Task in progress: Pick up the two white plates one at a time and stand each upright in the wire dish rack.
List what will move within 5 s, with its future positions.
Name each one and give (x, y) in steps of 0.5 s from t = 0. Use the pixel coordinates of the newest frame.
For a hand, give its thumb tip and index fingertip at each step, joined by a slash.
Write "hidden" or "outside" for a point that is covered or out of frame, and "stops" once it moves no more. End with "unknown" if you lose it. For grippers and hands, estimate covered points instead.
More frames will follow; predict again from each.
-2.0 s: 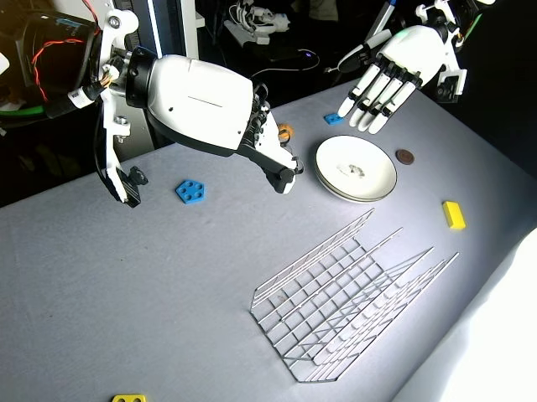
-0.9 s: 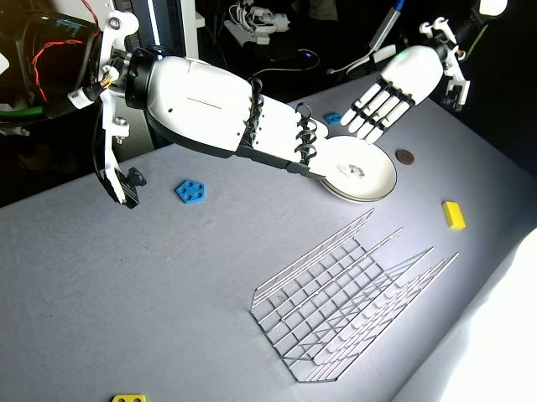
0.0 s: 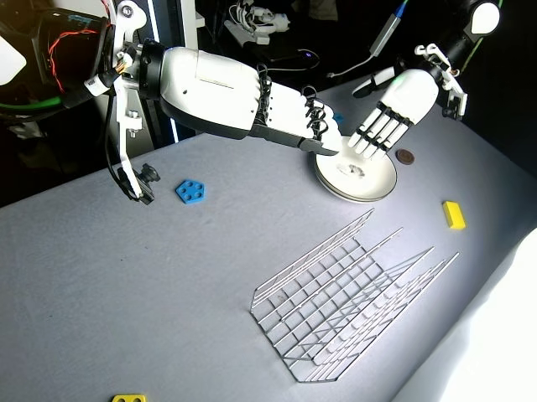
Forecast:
white plate: (356, 168) (356, 168) (356, 168) (355, 168) (341, 171) stops
left robot hand: (240, 115)/(332, 116) (239, 115)/(332, 113) (239, 115)/(332, 109) (239, 116)/(333, 107) (249, 121)/(339, 116) (251, 169)/(343, 148) (271, 185)/(350, 158) (291, 184)/(365, 152) (308, 192)/(363, 162) (312, 196)/(348, 173) (313, 190)/(345, 171)
right robot hand: (354, 94)/(351, 145) (355, 97)/(352, 149) (356, 101)/(354, 152) (356, 104)/(355, 156) (335, 110)/(331, 159) (329, 116)/(326, 162) (329, 116)/(326, 162) (329, 116)/(326, 162) (329, 116)/(327, 162) (330, 115)/(331, 162) (334, 113)/(340, 160)

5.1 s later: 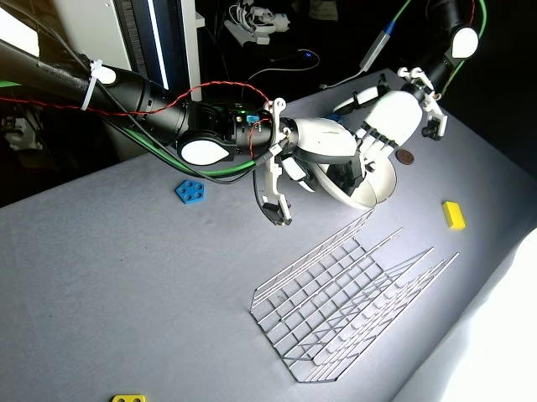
white plate: (342, 172) (349, 170) (357, 163) (365, 155) (381, 147) (402, 156) (403, 170) (408, 180) (395, 206) (389, 240) (385, 263)
left robot hand: (313, 189)/(345, 171) (322, 179)/(353, 165) (335, 160)/(366, 154) (349, 142)/(380, 144) (367, 132)/(396, 137) (385, 135)/(420, 144) (387, 148)/(422, 157) (392, 156)/(429, 167) (383, 179)/(419, 194) (380, 209)/(410, 233) (377, 231)/(405, 258)
right robot hand: (335, 112)/(341, 159) (357, 102)/(373, 151) (377, 90)/(394, 145) (396, 80)/(414, 141) (408, 81)/(426, 145) (409, 83)/(426, 148) (407, 85)/(424, 150) (398, 87)/(414, 152) (372, 97)/(386, 158) (360, 105)/(371, 161) (361, 107)/(371, 163)

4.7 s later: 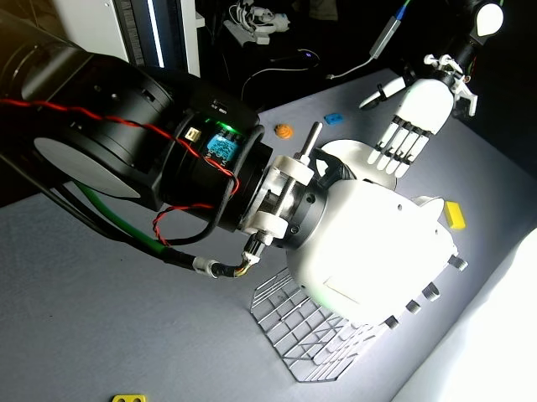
white plate: (390, 254) (382, 269) (375, 281) (372, 285) (367, 294) (361, 303) (355, 316) (356, 324) stops
wire dish rack: (344, 300) (344, 300) (344, 300) (344, 300) (347, 303) (349, 307) (349, 307) (357, 315) stops
left robot hand: (381, 222)/(409, 250) (375, 237)/(403, 264) (370, 249)/(398, 277) (366, 253)/(395, 281) (359, 263)/(387, 290) (352, 273)/(379, 300) (345, 287)/(376, 312) (357, 288)/(409, 337) (361, 286)/(420, 341) (388, 236)/(474, 322) (348, 190)/(445, 218)

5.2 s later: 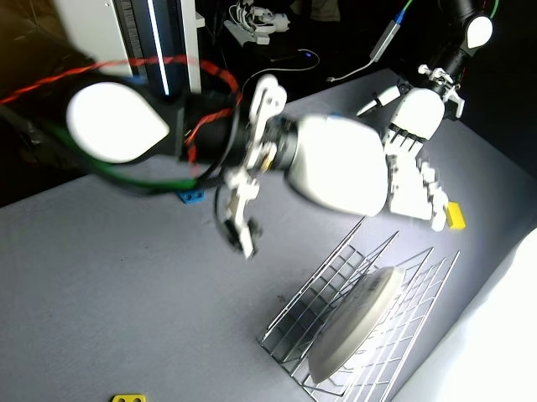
white plate: hidden (368, 172) (369, 171) (369, 171) (369, 171) (369, 170) (368, 168) (367, 166) (362, 167) (353, 170) (353, 171)
left robot hand: (331, 172)/(433, 177) (305, 174)/(402, 154) (298, 171)/(385, 143) (311, 178)/(392, 152) (324, 185)/(398, 161) (332, 186)/(396, 164) (336, 182)/(388, 164) (341, 179)/(379, 163) (339, 174)/(372, 163) (333, 168)/(365, 162) (337, 157)/(368, 160)
right robot hand: (357, 115)/(375, 164) (354, 112)/(373, 166) (357, 111)/(372, 167) (357, 111)/(372, 167) (357, 111)/(372, 167) (358, 111)/(374, 167) (359, 111)/(376, 168) (360, 111)/(378, 168) (372, 112)/(389, 173) (391, 116)/(404, 182) (393, 113)/(402, 181)

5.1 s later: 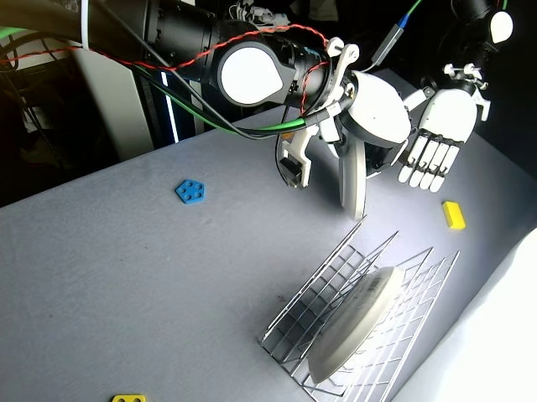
white plate: (352, 172) (363, 156) (378, 150) (390, 159) (392, 176) (383, 193) (378, 212) (381, 220) (377, 231) (374, 234) (368, 240)
left robot hand: (337, 155)/(369, 159) (349, 137)/(380, 144) (363, 127)/(395, 138) (374, 135)/(407, 148) (377, 154)/(411, 165) (369, 171)/(402, 183) (365, 189)/(398, 203) (369, 197)/(402, 212) (366, 208)/(398, 223) (363, 211)/(394, 227) (358, 217)/(388, 233)
right robot hand: (394, 113)/(402, 181) (391, 114)/(400, 182) (390, 115)/(399, 182) (390, 115)/(399, 182) (389, 115)/(399, 182) (387, 116)/(399, 182) (376, 125)/(399, 182) stops

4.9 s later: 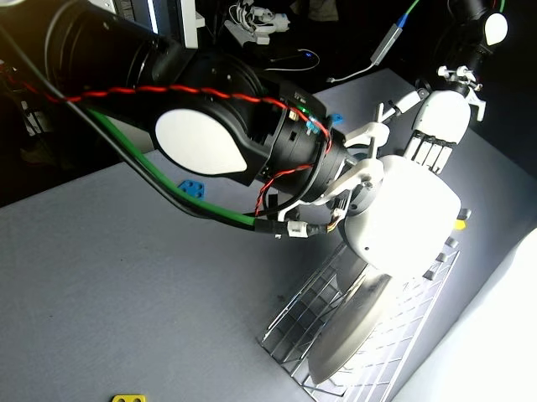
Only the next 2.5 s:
white plate: (356, 324) (351, 335) stops
left robot hand: (359, 216)/(389, 232) (354, 223)/(385, 239) (352, 212)/(411, 233) (354, 210)/(424, 233) (359, 206)/(447, 232) (362, 201)/(463, 229)

